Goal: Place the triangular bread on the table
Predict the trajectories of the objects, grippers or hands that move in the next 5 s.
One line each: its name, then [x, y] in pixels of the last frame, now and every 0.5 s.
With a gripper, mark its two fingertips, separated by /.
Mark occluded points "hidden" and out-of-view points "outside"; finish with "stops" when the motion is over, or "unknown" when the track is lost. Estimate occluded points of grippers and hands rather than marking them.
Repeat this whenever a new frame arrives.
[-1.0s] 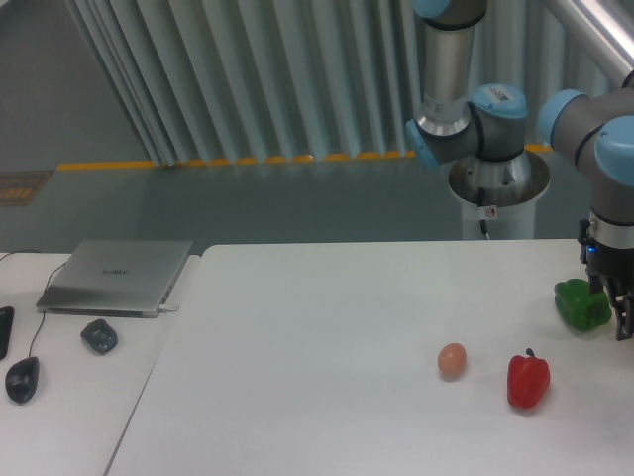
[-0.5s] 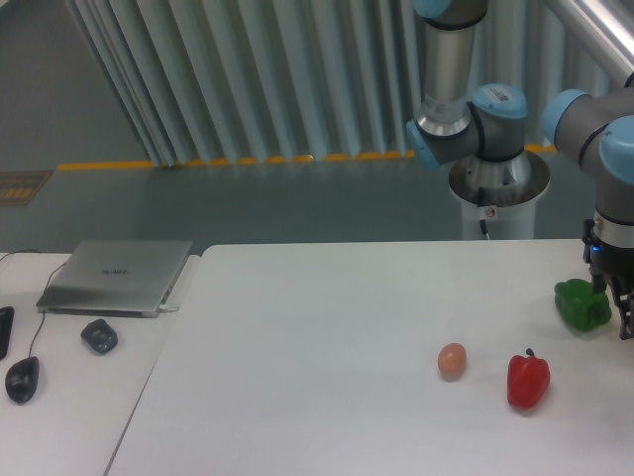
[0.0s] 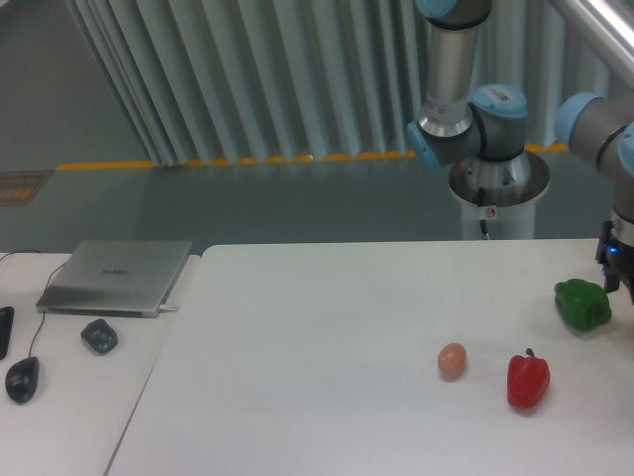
gripper: outside/[611, 291] outside/[632, 279] outside outside outside outside outside outside outside outside outside

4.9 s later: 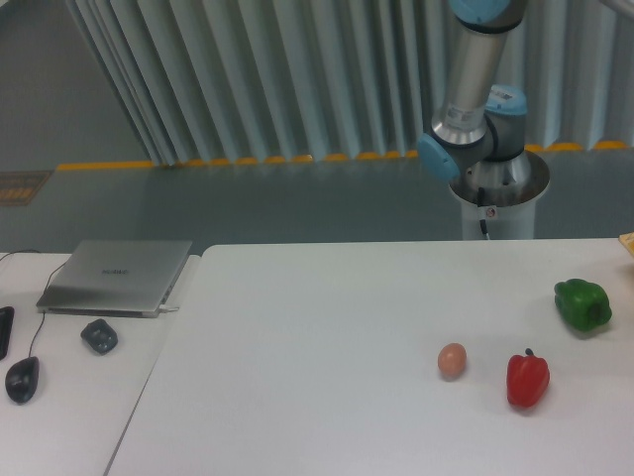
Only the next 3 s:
triangular bread: hidden hidden [628, 380] [603, 403] [595, 411] stops
gripper: outside outside outside/[631, 357] outside/[590, 352] outside/[595, 340] outside/[614, 316] outside

